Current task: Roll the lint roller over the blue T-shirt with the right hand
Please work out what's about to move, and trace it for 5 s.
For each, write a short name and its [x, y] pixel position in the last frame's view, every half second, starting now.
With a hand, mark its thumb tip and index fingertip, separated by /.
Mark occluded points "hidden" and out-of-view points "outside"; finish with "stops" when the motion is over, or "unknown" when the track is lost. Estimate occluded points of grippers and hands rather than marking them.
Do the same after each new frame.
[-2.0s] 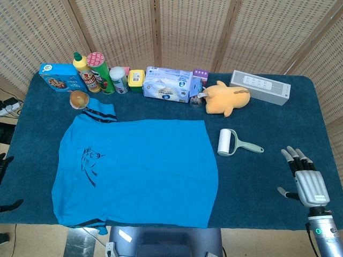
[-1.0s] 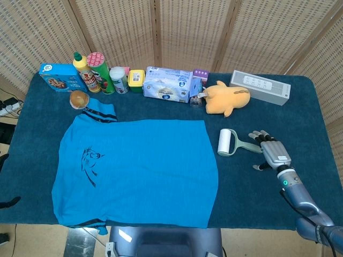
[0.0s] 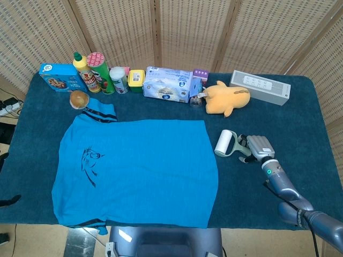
lint roller with pale green handle: [235, 146] [232, 143] [221, 141] [199, 147] [182, 154] [178, 156] [178, 154] [171, 157] [174, 160] [170, 161] [170, 161]
right robot hand: [240, 158]/[239, 141] [239, 154]/[238, 141] [232, 150]/[227, 138] [210, 154]/[200, 141] [192, 160]/[182, 148] [187, 160]/[177, 149] [187, 160]/[178, 149] [179, 161]/[170, 152] [181, 163]/[173, 153] [176, 163]/[168, 154] [176, 161]/[169, 153]

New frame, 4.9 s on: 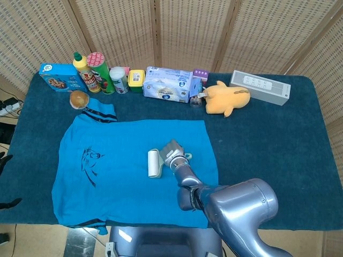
lint roller with pale green handle: [165, 162] [188, 156] [208, 152] [202, 152] [185, 157] [173, 161] [178, 161] [204, 155] [217, 147] [227, 147] [236, 151]
right robot hand: [171, 163]/[165, 154] [193, 156]/[188, 148] [213, 151]/[208, 143] [207, 152]/[202, 143] [192, 156]/[187, 147] [181, 160]/[176, 151] [186, 159]/[181, 150] [212, 153]/[206, 145] [227, 149]/[220, 140] [239, 153]/[229, 136] [255, 159]/[243, 130]
left robot hand: [21, 199]/[13, 155] [24, 199]/[16, 156] [25, 200]/[17, 156] [25, 199]/[17, 156] [24, 199]/[16, 156] [23, 199]/[15, 156] [23, 199]/[15, 156] [25, 200]/[17, 157] [26, 200]/[19, 157] stops

